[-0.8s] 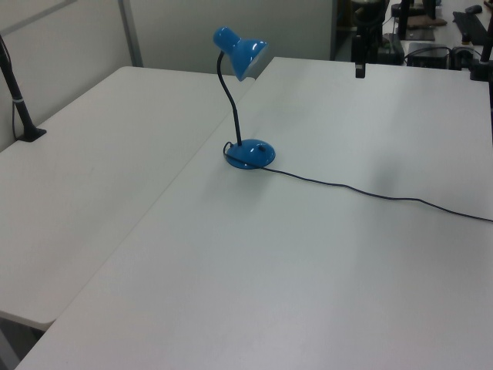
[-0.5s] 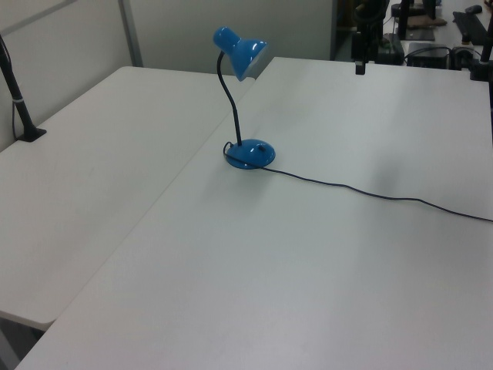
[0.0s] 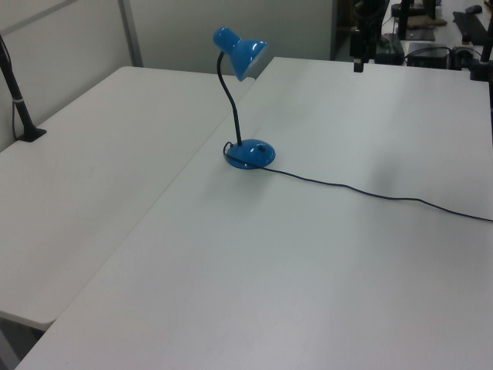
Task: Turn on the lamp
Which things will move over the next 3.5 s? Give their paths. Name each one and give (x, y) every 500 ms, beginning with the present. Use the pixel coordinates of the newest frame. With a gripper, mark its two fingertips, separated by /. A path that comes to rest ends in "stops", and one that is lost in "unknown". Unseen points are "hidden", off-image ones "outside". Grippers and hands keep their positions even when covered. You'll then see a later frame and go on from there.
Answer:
gripper: (372, 59)/(360, 72) (341, 76)/(337, 81) (297, 109)/(297, 109) (278, 129)/(278, 129) (267, 140)/(267, 140) (260, 144)/(260, 144) (257, 139)/(257, 139) (298, 114)/(297, 114)

